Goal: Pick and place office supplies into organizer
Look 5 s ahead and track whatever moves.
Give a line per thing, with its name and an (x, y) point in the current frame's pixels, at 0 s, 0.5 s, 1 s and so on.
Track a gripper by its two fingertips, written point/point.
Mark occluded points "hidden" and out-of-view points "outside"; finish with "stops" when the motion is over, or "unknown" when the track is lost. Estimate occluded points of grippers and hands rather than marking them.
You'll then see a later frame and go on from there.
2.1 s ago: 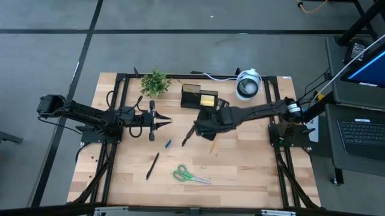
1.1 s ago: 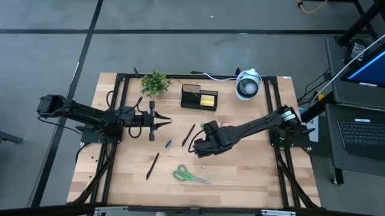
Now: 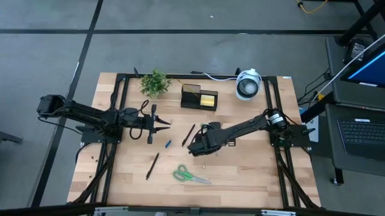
robot's right gripper: (213, 139)/(219, 139) (216, 137)/(222, 137) (216, 135)/(221, 136) (216, 132)/(221, 132) (213, 130)/(218, 131) (215, 135)/(220, 136) (217, 135)/(222, 136) (218, 135)/(223, 136) (220, 136)/(222, 136) stops

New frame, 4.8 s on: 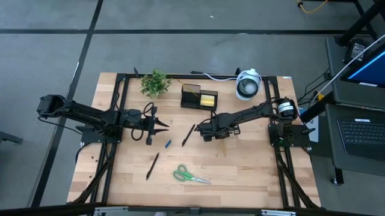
yellow pencil: (222, 140) (217, 132) (211, 123) (203, 111) (199, 110) (193, 101) (185, 87) (189, 86) (193, 84) (194, 84) (192, 87)
robot's right gripper: (220, 136)/(221, 136) (214, 130)/(215, 129) (204, 116)/(205, 115) (202, 109)/(203, 109) (199, 108)/(200, 107) (190, 97)/(192, 97) (185, 80)/(186, 79) (188, 73)/(189, 72) (195, 78)/(196, 78) (192, 83)/(193, 82) (190, 84)/(191, 83)

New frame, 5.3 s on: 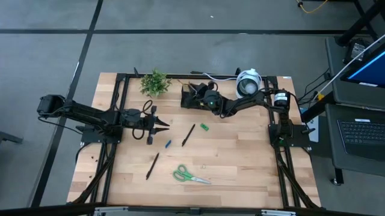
robot's left gripper: (170, 126)/(169, 129) (170, 126)/(169, 129) (169, 135)/(169, 136) (165, 147)/(165, 147) (168, 139)/(167, 140) (166, 141)/(166, 143) (171, 141)/(171, 144) (172, 144)/(173, 148) (169, 142)/(171, 146) (167, 142)/(169, 146) (164, 143)/(166, 147)
robot's right gripper: (189, 85)/(191, 83) (187, 84)/(190, 82) (186, 100)/(187, 98) (186, 129)/(186, 129) (190, 138)/(190, 137) (192, 145)/(192, 144) (202, 137)/(202, 136) (205, 135)/(205, 134) stops

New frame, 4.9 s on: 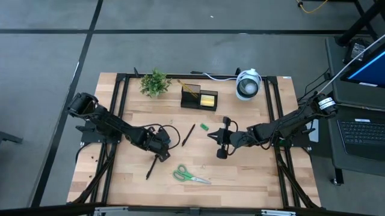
blue eraser: (168, 143) (168, 143) hidden hidden (173, 137) (180, 126) (186, 113) (189, 104) stops
robot's left gripper: (164, 142)/(166, 146) (165, 142)/(167, 146) (165, 141)/(167, 145) (166, 142)/(167, 144) (170, 137)/(171, 139) (181, 126)/(182, 128) (184, 112)/(185, 115) (187, 102)/(188, 104) stops

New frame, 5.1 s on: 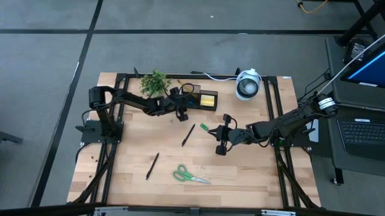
green eraser: (204, 127) (204, 127) (204, 127) (204, 127) (204, 127) (204, 127) (204, 127) (204, 126) (199, 121) (190, 109) (189, 101)
robot's left gripper: (189, 100)/(190, 104) (192, 105)/(192, 109) (188, 136)/(187, 141) (177, 144)/(176, 149) (172, 142)/(172, 146) (169, 132)/(169, 136) stops
robot's right gripper: (208, 133)/(208, 132) (207, 134)/(208, 133) (207, 141)/(207, 140) (208, 142)/(209, 141) (206, 133)/(207, 128) (203, 129)/(205, 124) (203, 130)/(205, 125) (204, 128)/(205, 126) (198, 125)/(199, 122) (189, 107)/(190, 104) (188, 104)/(189, 101)

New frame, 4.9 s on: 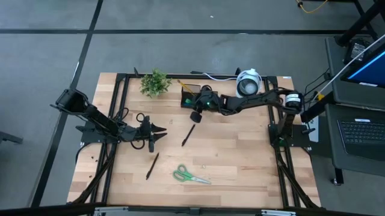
robot's left gripper: (167, 130)/(168, 133) (167, 130)/(168, 134) (167, 130)/(168, 133) (167, 130)/(168, 133) (172, 134)/(172, 138) (172, 144)/(173, 148) (156, 161)/(158, 164) (155, 169)/(158, 172) (151, 160)/(155, 164) (150, 162)/(154, 166) (151, 164)/(154, 167)
robot's right gripper: (188, 103)/(190, 100) (189, 102)/(190, 100) (189, 101)/(191, 98) (189, 102)/(191, 97) (181, 105)/(184, 98) (189, 113)/(189, 111) (207, 124)/(207, 124) stops

